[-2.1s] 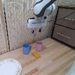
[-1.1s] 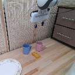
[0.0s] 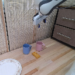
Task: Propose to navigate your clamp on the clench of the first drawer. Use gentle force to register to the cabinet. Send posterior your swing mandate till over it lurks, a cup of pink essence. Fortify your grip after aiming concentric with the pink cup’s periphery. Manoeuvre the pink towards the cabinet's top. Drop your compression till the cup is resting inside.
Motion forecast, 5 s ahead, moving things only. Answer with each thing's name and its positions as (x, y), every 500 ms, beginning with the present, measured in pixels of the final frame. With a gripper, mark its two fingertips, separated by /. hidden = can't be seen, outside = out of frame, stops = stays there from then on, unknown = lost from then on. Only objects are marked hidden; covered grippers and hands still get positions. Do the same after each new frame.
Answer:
gripper: (44, 23)/(40, 27) (46, 22)/(41, 27) (47, 19)/(43, 24) (51, 17)/(47, 23) (54, 16)/(51, 23) (59, 15)/(55, 22) (62, 15)/(59, 22) (61, 17)/(59, 24) (69, 15)/(66, 22) (72, 16)/(69, 22) (68, 18)/(66, 24)

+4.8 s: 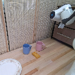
brown fabric drawer with metal handle: (67, 18) (67, 18) (67, 19) (65, 20) (63, 21) stops
gripper: (70, 17)/(67, 24) (68, 18)/(67, 21) (67, 19)/(67, 20) (62, 20)/(61, 21) (59, 22)/(59, 23) (60, 18)/(58, 23) (57, 17)/(54, 24) (54, 20)/(50, 27) (51, 24)/(46, 29) (49, 28)/(44, 32) (47, 32)/(42, 36)

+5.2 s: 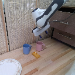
pink mug: (40, 46) (40, 46) (40, 46) (39, 46) (39, 46) (39, 42) (40, 35) (43, 29) (46, 24) (50, 18) (53, 13)
gripper: (46, 34)/(41, 37) (45, 38)/(41, 41) (45, 43)/(40, 46) (42, 44)/(39, 46) (41, 44)/(40, 45) (41, 41)/(41, 42) (43, 34)/(43, 34) (46, 28)/(46, 28) (50, 23)/(50, 23) (54, 18)/(54, 18) (57, 13)/(57, 13)

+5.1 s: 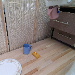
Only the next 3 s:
pink mug: (53, 13) (52, 9) (52, 4) (56, 1) (63, 0) hidden hidden
gripper: (57, 12)/(57, 12) (56, 10)/(56, 10) (55, 4)/(55, 4) outside outside outside (73, 3)/(72, 3)

